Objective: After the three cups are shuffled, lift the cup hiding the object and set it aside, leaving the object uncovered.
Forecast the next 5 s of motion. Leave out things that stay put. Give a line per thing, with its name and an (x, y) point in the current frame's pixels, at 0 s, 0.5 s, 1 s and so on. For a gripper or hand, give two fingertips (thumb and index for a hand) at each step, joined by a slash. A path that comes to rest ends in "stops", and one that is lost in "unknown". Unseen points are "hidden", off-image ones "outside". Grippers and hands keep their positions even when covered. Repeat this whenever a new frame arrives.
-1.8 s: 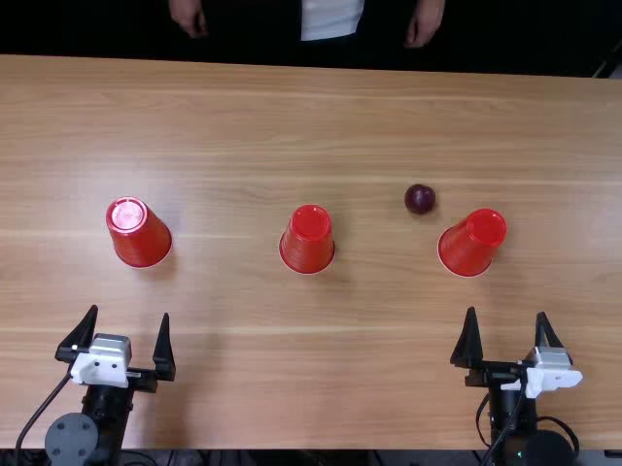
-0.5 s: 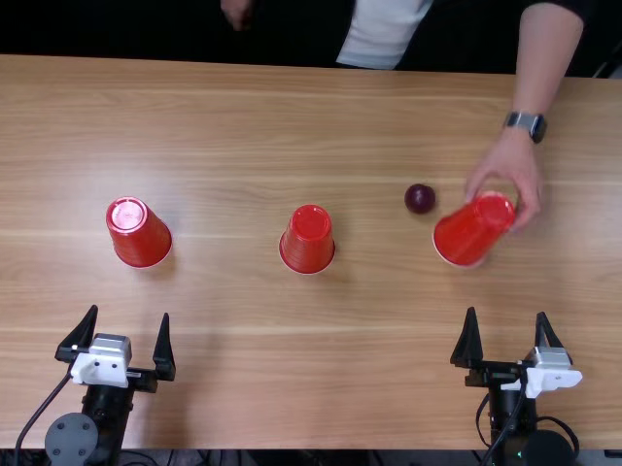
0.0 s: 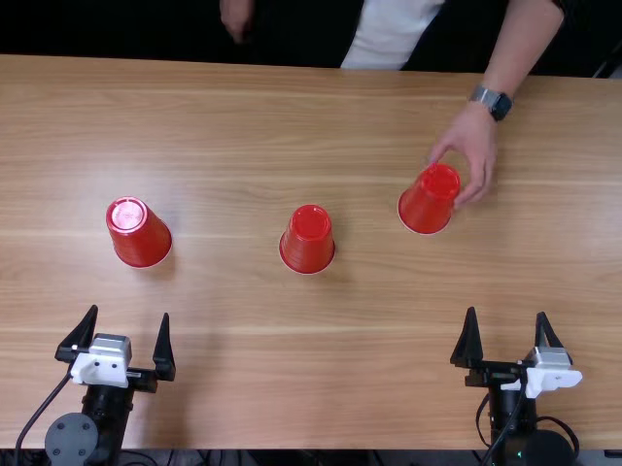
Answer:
red plastic cup: (139, 233) (139, 233) (139, 233) (219, 267) (286, 259) (299, 243) (350, 265) (418, 253) (440, 230) stops
red plastic cup: (307, 240) (307, 240) (307, 240) (234, 209) (164, 210) (147, 221) (147, 221) (147, 221) (140, 223) (130, 224) (124, 224)
red plastic cup: (429, 199) (458, 243) (458, 243) (458, 243) (458, 243) (458, 243) (398, 218) (312, 220) (280, 236) stops
hand on the left: (247, 31)/(239, 42) (241, 40)/(233, 50) (180, 128)/(163, 165) (227, 205)/(222, 244) (285, 172)/(293, 207) (295, 153)/(304, 191) (353, 197)/(361, 237) (429, 192)/(439, 228) (300, 168)/(298, 200) (168, 114)/(160, 140) (199, 30)/(203, 46)
hand on the right: (429, 162)/(457, 205) (448, 211)/(483, 243) (362, 184)/(364, 221) (245, 157)/(233, 179) (172, 133)/(158, 150) (317, 153)/(326, 181) (400, 161)/(413, 195) (316, 162)/(314, 196) (347, 119)/(345, 141) (415, 56)/(418, 63) (406, 38)/(412, 43)

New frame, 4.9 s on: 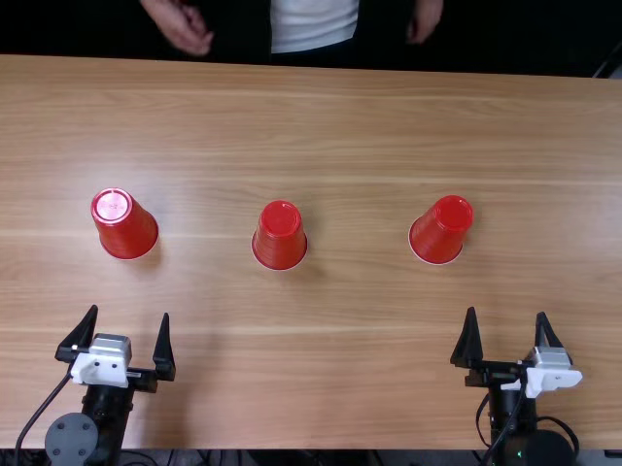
hand on the left: (203, 31)/(208, 48) (186, 28)/(189, 42) (168, 25)/(170, 37) (144, 30)/(145, 42) (156, 32)/(158, 44) (169, 34)/(170, 46) (185, 37)/(180, 49) (186, 24)/(181, 34) (184, 19)/(181, 29) (184, 30)/(182, 42) (185, 35)/(183, 47)
hand on the right: (409, 38)/(415, 43) (399, 40)/(404, 46) (389, 42)/(393, 48) (368, 48)/(370, 54) (379, 52)/(380, 59) (389, 57)/(391, 63) (396, 51)/(399, 57) (390, 52)/(393, 58) stops
robot's left gripper: (100, 306)/(167, 314) (92, 301)/(163, 311) (52, 282)/(135, 290) (49, 278)/(131, 285) (50, 276)/(130, 280) (58, 282)/(134, 286) (59, 285)/(135, 290) (59, 282)/(135, 286) (61, 280)/(136, 284) (62, 275)/(137, 279) (62, 274)/(137, 278)
robot's right gripper: (472, 307)/(539, 310) (504, 303)/(578, 312) (518, 296)/(597, 306) (519, 286)/(600, 295) (483, 287)/(557, 287) (456, 288)/(526, 283) (451, 280)/(520, 275) (378, 246)/(443, 224) (298, 233)/(354, 201) (270, 233)/(321, 201) (261, 228)/(311, 198)

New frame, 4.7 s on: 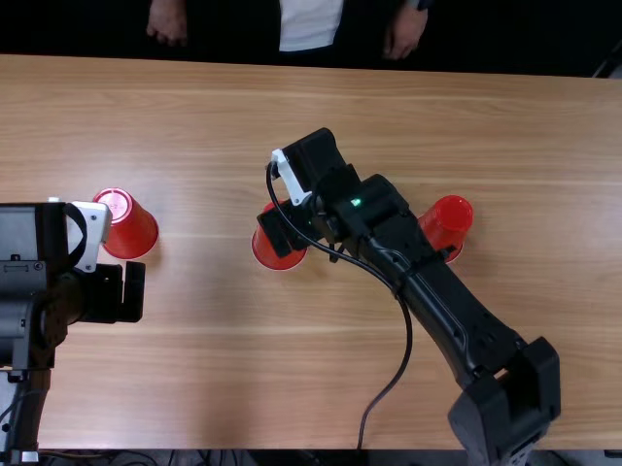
red plastic cup: (280, 236) (280, 236) (280, 236) (285, 232) (299, 221) (314, 210) (331, 233) (344, 265) (344, 274) stops
robot's left gripper: (62, 274)/(137, 278) (62, 274)/(137, 278) (62, 273)/(137, 278) (64, 265)/(139, 270) (64, 265)/(139, 270) (64, 265)/(139, 270) (64, 265)/(139, 270) (66, 269)/(139, 273) (66, 269)/(139, 273) (68, 276)/(141, 280) (65, 289)/(139, 293)
robot's right gripper: (265, 228)/(316, 197) (255, 234)/(304, 202) (250, 243)/(297, 212) (254, 244)/(292, 219) (260, 241)/(288, 222) (278, 211)/(311, 192) (331, 249)/(363, 233) (330, 269)/(361, 254) (326, 278)/(368, 258) (349, 245)/(405, 222) (432, 258)/(501, 246)

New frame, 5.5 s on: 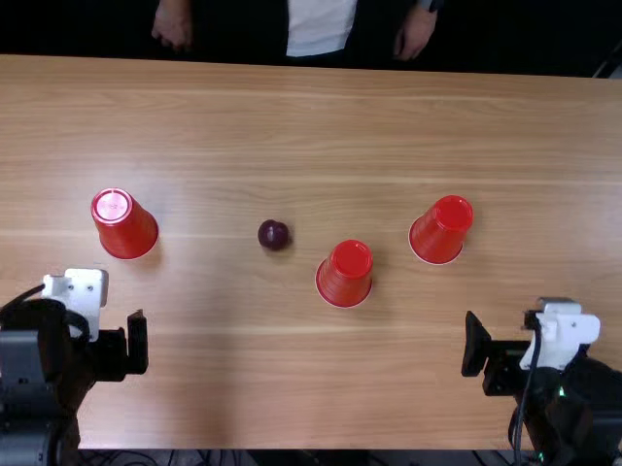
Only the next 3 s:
hand on the left: (191, 41)/(188, 51) (185, 36)/(182, 48) (182, 41)/(180, 53) (163, 40)/(157, 53) (150, 39)/(139, 52) (159, 42)/(149, 53) (165, 45)/(155, 53)
hand on the right: (397, 53)/(400, 59) (391, 60)/(393, 66) (387, 55)/(391, 61) (373, 54)/(378, 60) (363, 52)/(368, 59) (370, 52)/(375, 58) (375, 51)/(380, 57)
robot's left gripper: (66, 312)/(140, 313) (74, 332)/(144, 331) (77, 331)/(147, 330) (72, 302)/(144, 303) (89, 307)/(157, 311) stops
robot's right gripper: (469, 312)/(540, 311) (468, 344)/(538, 344) (476, 350)/(547, 354) (496, 315)/(575, 319) (465, 310)/(533, 311) stops

